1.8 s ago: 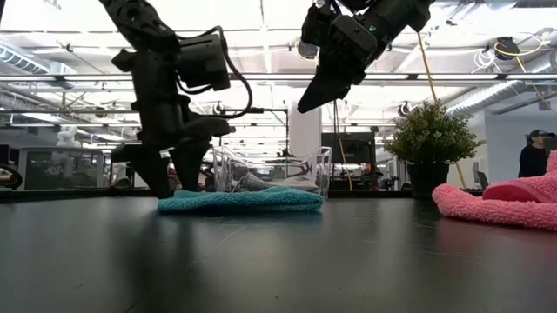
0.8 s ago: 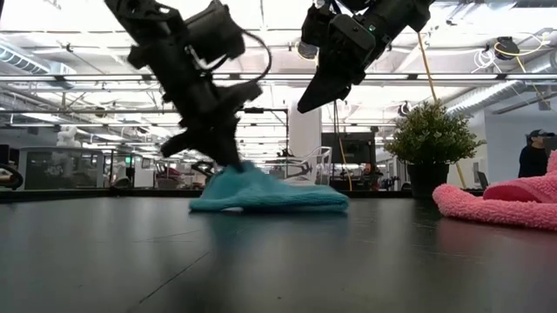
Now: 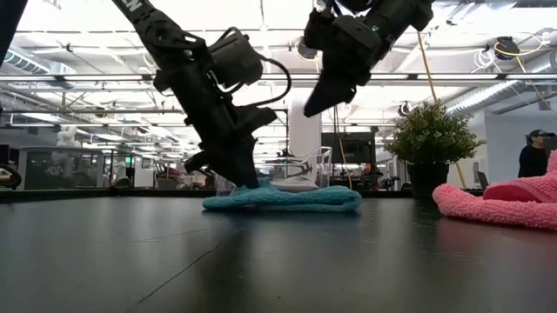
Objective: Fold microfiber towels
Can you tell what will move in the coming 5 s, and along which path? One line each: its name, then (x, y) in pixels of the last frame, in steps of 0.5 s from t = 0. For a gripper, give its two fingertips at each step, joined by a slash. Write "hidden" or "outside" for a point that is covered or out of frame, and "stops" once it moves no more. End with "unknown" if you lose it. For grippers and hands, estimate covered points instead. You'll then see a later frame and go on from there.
teal microfiber towel: (282, 198) (280, 199) (273, 199) (263, 199) (255, 199) (274, 196) (297, 150) (272, 131) (235, 122) (253, 145) (271, 168)
clear plastic bin: (272, 174) (272, 174) (272, 174) (272, 174) (272, 174) (272, 174) (272, 174) (272, 174) (272, 174) (281, 174) (290, 174)
grey folded towel: (278, 186) (278, 186) (278, 186) (278, 186) (278, 186) (278, 186) (278, 186) (278, 186) (278, 186) (288, 187) (297, 188)
left gripper: (252, 190)/(258, 187) (248, 176)/(264, 166) (244, 174)/(263, 162) (239, 178)/(259, 167) (236, 180)/(255, 171) (234, 180)/(255, 171) (195, 168)/(215, 161) (171, 164)/(191, 159) (153, 163)/(173, 159) (154, 163)/(177, 159) (156, 163)/(181, 158)
right gripper: (304, 113)/(308, 117) (342, 150)/(348, 153) (345, 171)/(355, 179) (323, 181)/(339, 198) (317, 188)/(324, 198) (327, 182)/(332, 187) (312, 99)/(316, 104) (282, 82)/(285, 88) (250, 87)/(252, 93) (275, 121)/(279, 126) (300, 156)/(305, 159)

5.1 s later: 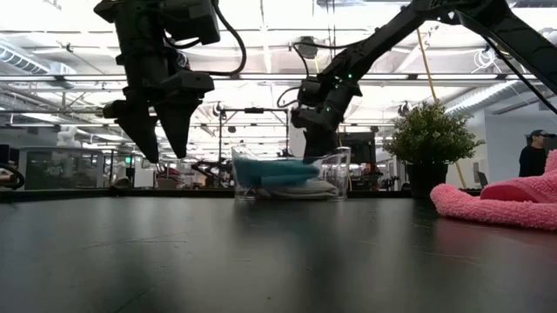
teal microfiber towel: (275, 173) (286, 175) (297, 176) (306, 178) stops
left gripper: (156, 163)/(182, 158) (160, 162)/(187, 157) (164, 162)/(191, 155) (168, 161)/(196, 153) (175, 160)/(204, 150) (181, 158)/(209, 148) (190, 155)/(216, 146) (204, 148)/(230, 137) (220, 142)/(245, 128) (228, 138)/(254, 122) (227, 138)/(255, 121)
right gripper: (305, 163)/(311, 165) (314, 160)/(319, 161) (323, 157)/(327, 157) (327, 157)/(332, 157) (314, 170)/(319, 170) (332, 137)/(337, 138) (364, 72)/(369, 73) (432, 100)/(436, 102) (510, 152)/(512, 155) (553, 183)/(555, 187) (533, 186)/(544, 189)

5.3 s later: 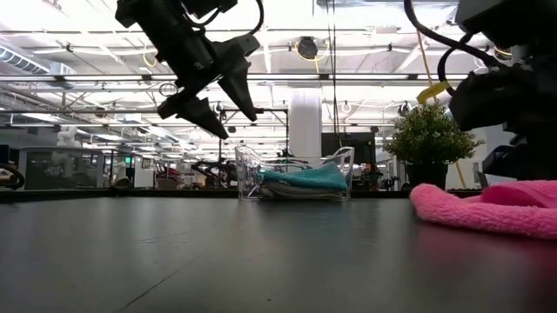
pink microfiber towel: (498, 208) (398, 170) (366, 164) (371, 170) (372, 171) (373, 172) (383, 178) (390, 186) (365, 189) (345, 195) (339, 198)
left gripper: (226, 138)/(255, 121) (236, 132)/(264, 110) (244, 147)/(274, 121) (241, 180)/(273, 151) (244, 195)/(269, 172) (255, 195)/(269, 183) (264, 195)/(269, 192) (249, 202)/(256, 200) (216, 191)/(224, 189) (181, 198)/(188, 196) (159, 206)/(167, 205)
right gripper: (520, 183)/(527, 186) (415, 113)/(422, 116) (379, 102)/(385, 106) (382, 113)/(389, 118) (384, 113)/(390, 118) (387, 114)/(393, 119) (406, 128)/(413, 132) (442, 156)/(450, 158) (387, 137)/(394, 142) (354, 167)/(361, 172) (340, 187)/(349, 192)

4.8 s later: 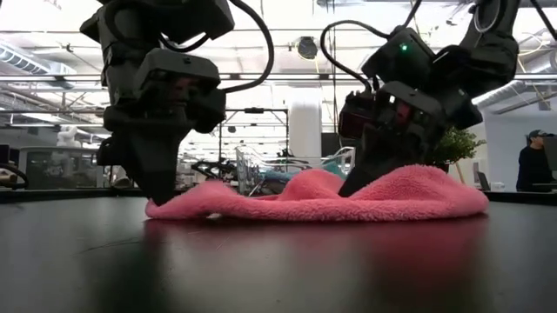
pink microfiber towel: (335, 198) (344, 198) (348, 197) (348, 197) (353, 167) (361, 119) (368, 71) (328, 98) (306, 123) (296, 130) (296, 129)
left gripper: (159, 206)/(167, 204) (159, 207)/(167, 205) (162, 207)/(170, 205) (166, 206)/(175, 204) outside outside outside outside (186, 17)/(192, 16) (213, 45)/(218, 42) (201, 52)/(206, 49)
right gripper: (339, 193)/(348, 198) (340, 177)/(349, 183) (341, 173)/(350, 178) (329, 178)/(337, 183) outside outside outside outside (388, 23)/(394, 24) (340, 57)/(344, 61) (349, 59)/(355, 62)

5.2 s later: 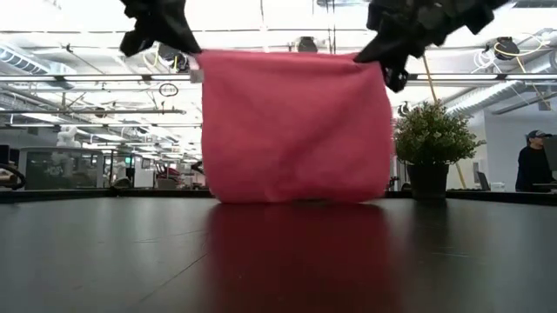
pink microfiber towel: (296, 129) (319, 151) (331, 168) (330, 174) (331, 185) (338, 190) (345, 195) stops
left gripper: (196, 55)/(201, 52) (193, 94)/(199, 90) (216, 126)/(222, 122) (221, 138)/(227, 135) (220, 153)/(226, 149) (226, 152)/(236, 146) (235, 157)/(248, 149) (250, 178)/(262, 169) (254, 187)/(264, 182) (260, 194)/(273, 189) (257, 193)/(266, 189)
right gripper: (353, 59)/(359, 63) (393, 94)/(398, 98) (391, 130)/(396, 133) (379, 143)/(385, 147) (375, 162)/(380, 166) (373, 159)/(378, 165) (369, 151)/(374, 159) (358, 130)/(365, 140) stops

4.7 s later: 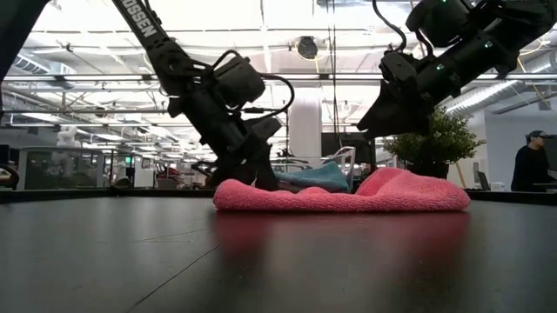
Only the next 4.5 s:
pink microfiber towel: (345, 195) (341, 195) (317, 190) (324, 197) (324, 197) (324, 198) (324, 200) (321, 200) stops
left gripper: (262, 197)/(276, 191) (254, 190)/(259, 187) (231, 145)/(237, 142) (233, 188)/(245, 187) (234, 164)/(250, 152) (242, 164)/(260, 153) (231, 197)/(251, 191) (227, 201)/(248, 197) stops
right gripper: (358, 126)/(366, 138) (358, 126)/(366, 138) (358, 127)/(366, 139) (359, 126)/(366, 139) (368, 145)/(374, 155) (382, 170)/(388, 176) (393, 191)/(402, 195) (404, 167)/(415, 170) (430, 176)/(444, 183) (418, 187)/(432, 202)

